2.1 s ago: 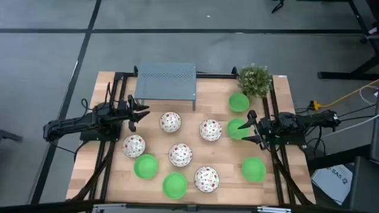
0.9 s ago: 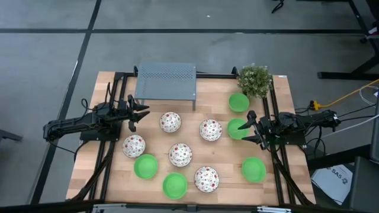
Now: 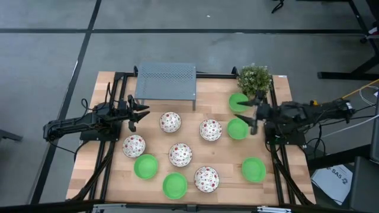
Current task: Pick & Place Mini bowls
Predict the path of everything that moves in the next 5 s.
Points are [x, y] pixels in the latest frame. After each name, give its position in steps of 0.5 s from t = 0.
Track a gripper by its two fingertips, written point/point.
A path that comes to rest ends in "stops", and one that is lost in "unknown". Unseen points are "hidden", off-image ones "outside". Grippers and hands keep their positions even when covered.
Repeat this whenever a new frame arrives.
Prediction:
robot's right gripper: [230, 114]/[233, 103] [203, 111]/[208, 101] [202, 128]/[207, 118] [210, 108]/[216, 99] [222, 102]/[230, 95] [228, 102]/[235, 97] [229, 102]/[236, 96] [231, 110]/[238, 104] [229, 112]/[236, 107] [230, 112]/[235, 108] [228, 113]/[228, 112]

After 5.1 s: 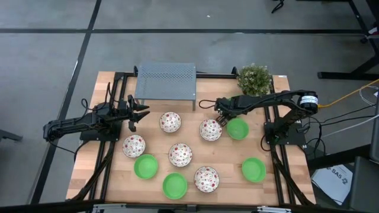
green mini bowl: [237, 104] [233, 101] [222, 83] [208, 76] [193, 69] [187, 68] [185, 71] [183, 74] [182, 77] stops
robot's right gripper: [227, 114]/[227, 113] [217, 108]/[217, 107] [213, 88]/[213, 88] [207, 71]/[207, 71] [193, 77]/[193, 77] [182, 81]/[182, 81] [183, 80]/[183, 80] [184, 86]/[184, 85] [183, 88]/[184, 84] [184, 90]/[185, 83] [191, 103]/[192, 95]

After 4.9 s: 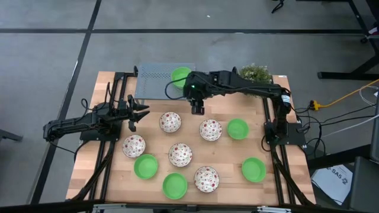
white floral mini bowl: [210, 130] [210, 130] [210, 130] [210, 130] [210, 130] [210, 130] [210, 130] [207, 131] [202, 129] [188, 108] [174, 88]
robot's right gripper: [190, 100]/[190, 92] [196, 119]/[196, 110] [201, 141]/[203, 132] [211, 145]/[214, 137] [209, 144]/[211, 137] [207, 143]/[209, 136] [207, 142]/[208, 136] [206, 142]/[206, 142] [195, 142]/[195, 142] [175, 128]/[175, 127] [162, 101]/[163, 100]

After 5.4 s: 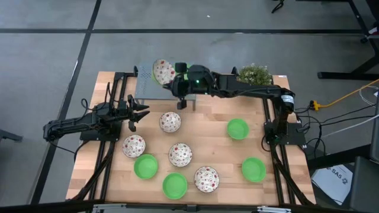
white floral mini bowl: [163, 72] [160, 66] [153, 71] [153, 79] stops
robot's right gripper: [164, 84]/[164, 84] [163, 79]/[163, 78] [157, 82]/[157, 82] [158, 89]/[158, 88] [159, 90]/[159, 88] [159, 88]/[159, 86] [160, 88]/[159, 83] [159, 83]/[157, 77] [162, 82]/[162, 75] [174, 85]/[174, 79] [197, 93]/[198, 86]

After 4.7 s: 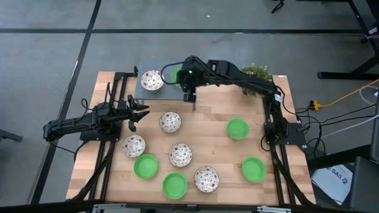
green mini bowl: [238, 128] [238, 128] [238, 128] [238, 128] [238, 128] [237, 128] [235, 128] [231, 119] [225, 108] [215, 95] [207, 78]
robot's right gripper: [181, 85]/[182, 79] [207, 98]/[208, 91] [220, 107]/[222, 101] [235, 128]/[240, 124] [229, 137]/[233, 134] [226, 138]/[230, 135] [226, 135]/[227, 134] [226, 130]/[227, 129] [219, 118]/[219, 117] [210, 104]/[210, 104] [204, 85]/[204, 85]

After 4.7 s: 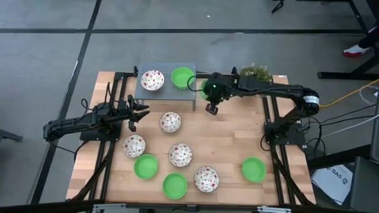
green mini bowl: [210, 90] [204, 69] [196, 69] [187, 70] [183, 70] [184, 72] stops
robot's right gripper: [207, 98]/[207, 97] [203, 79]/[203, 78] [193, 70]/[193, 70] [186, 76]/[186, 76] [186, 81]/[186, 81] [187, 84]/[187, 83] [188, 82]/[188, 79] [188, 82]/[188, 78] [183, 82]/[184, 77] [179, 84]/[180, 79] [177, 81]/[177, 76]

